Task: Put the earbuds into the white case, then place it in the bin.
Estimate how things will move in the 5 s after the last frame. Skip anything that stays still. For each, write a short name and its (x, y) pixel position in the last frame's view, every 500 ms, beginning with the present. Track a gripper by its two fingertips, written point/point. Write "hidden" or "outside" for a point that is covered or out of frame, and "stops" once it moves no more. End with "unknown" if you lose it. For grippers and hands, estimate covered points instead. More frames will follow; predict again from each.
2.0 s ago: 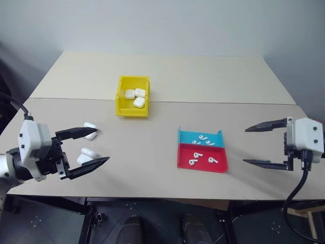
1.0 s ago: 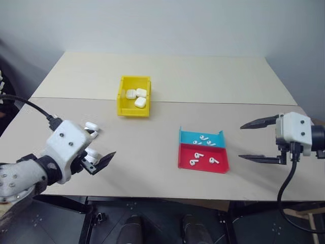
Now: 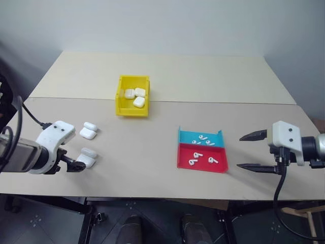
white earbud charging case: (87, 158) (87, 158) (87, 158) (87, 156) (108, 150) (134, 146) (155, 144) (157, 146) (158, 146) (159, 148) (158, 149)
left gripper: (67, 147)/(85, 166) (77, 148)/(95, 163) (79, 151)/(97, 162) (80, 153)/(94, 160) (105, 145)/(117, 157) (135, 138)/(145, 156) (159, 133)/(166, 155) (161, 135)/(169, 157) (162, 135)/(169, 157) (163, 137)/(170, 159) (162, 138)/(168, 160)
right gripper: (239, 140)/(236, 165) (242, 139)/(238, 164) (241, 141)/(237, 165) (242, 141)/(237, 165) (233, 140)/(229, 164) (222, 139)/(218, 165) (213, 143)/(210, 167) (212, 148)/(212, 167) (211, 151)/(211, 165) (210, 154)/(210, 164) (210, 155)/(210, 164)

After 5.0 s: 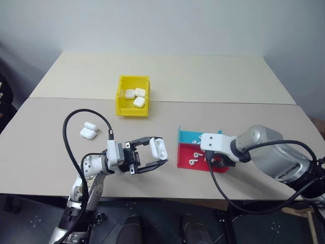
white earbud charging case: (158, 149) (159, 148) (159, 148) (175, 130) (184, 130) (185, 132) (185, 133) (185, 135) (152, 149) (145, 160) (148, 159)
white earbud: (213, 160) hidden hidden (212, 104) (205, 108) (194, 120) (189, 124) (189, 129) (154, 142) (147, 153) (149, 153)
left gripper: (162, 138)/(168, 160) (162, 138)/(169, 160) (163, 137)/(169, 160) (181, 118)/(187, 145) (191, 117)/(196, 145) (191, 119)/(196, 148) (190, 120)/(196, 148) (192, 123)/(196, 151) (157, 138)/(161, 162) (149, 148)/(155, 171) (151, 148)/(158, 171)
right gripper: (210, 155)/(210, 164) (211, 158)/(211, 163) (211, 158)/(211, 163) (210, 98)/(206, 109) (202, 102)/(199, 114) (192, 113)/(190, 126) (188, 114)/(185, 130) (191, 103)/(185, 140) (201, 101)/(197, 127) (199, 119)/(199, 136) (201, 125)/(201, 137)

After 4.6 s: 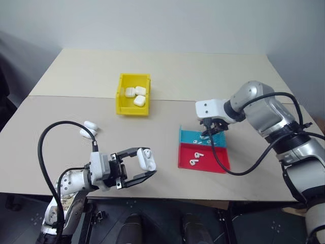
white earbud charging case: (147, 160) (148, 159) (149, 159) (150, 158) (150, 158) (150, 158) (156, 144) (182, 128) (191, 123) stops
white earbud: (148, 153) (149, 153) (150, 152) (151, 151) (151, 151) (151, 151) (156, 137) (184, 121) (193, 116) stops
white earbud: (203, 138) hidden hidden hidden hidden hidden hidden (211, 102) (197, 121) (195, 124) (196, 125)
left gripper: (150, 148)/(157, 171) (151, 148)/(158, 171) (152, 148)/(160, 170) (152, 147)/(160, 169) (152, 147)/(160, 169) (153, 146)/(160, 168) (159, 132)/(168, 156) (186, 116)/(193, 142) (196, 111)/(203, 137) stops
right gripper: (201, 121)/(201, 135) (201, 126)/(201, 138) (201, 130)/(202, 140) (201, 133)/(202, 141) (201, 134)/(202, 140) (201, 134)/(202, 140) (195, 98)/(193, 105) (209, 97)/(206, 109) (197, 115)/(193, 126) (196, 118)/(192, 129) (196, 119)/(193, 130)

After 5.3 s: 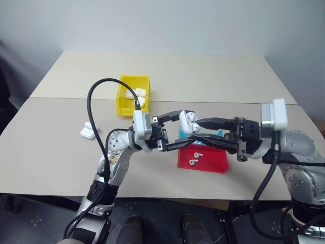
white earbud charging case: (189, 123) (189, 123) (190, 124) (189, 124) (188, 123) (188, 122) (189, 121) (145, 78) (135, 97) (135, 105) (134, 106)
left gripper: (194, 111)/(201, 137) (193, 112)/(200, 137) (194, 113)/(201, 137) (192, 113)/(199, 136) (189, 113)/(199, 135) (189, 112)/(199, 134) (188, 111)/(198, 132) (139, 74)/(153, 81) (126, 92)/(143, 94) (121, 77)/(144, 81) (98, 109)/(117, 126)
right gripper: (194, 121)/(191, 135) (194, 121)/(192, 134) (206, 112)/(203, 123) (193, 99)/(190, 107) (171, 122)/(170, 125) (181, 111)/(180, 113) (191, 99)/(191, 101) (209, 100)/(208, 102) (210, 108)/(209, 109) (211, 110)/(210, 112) (240, 131)/(239, 133)

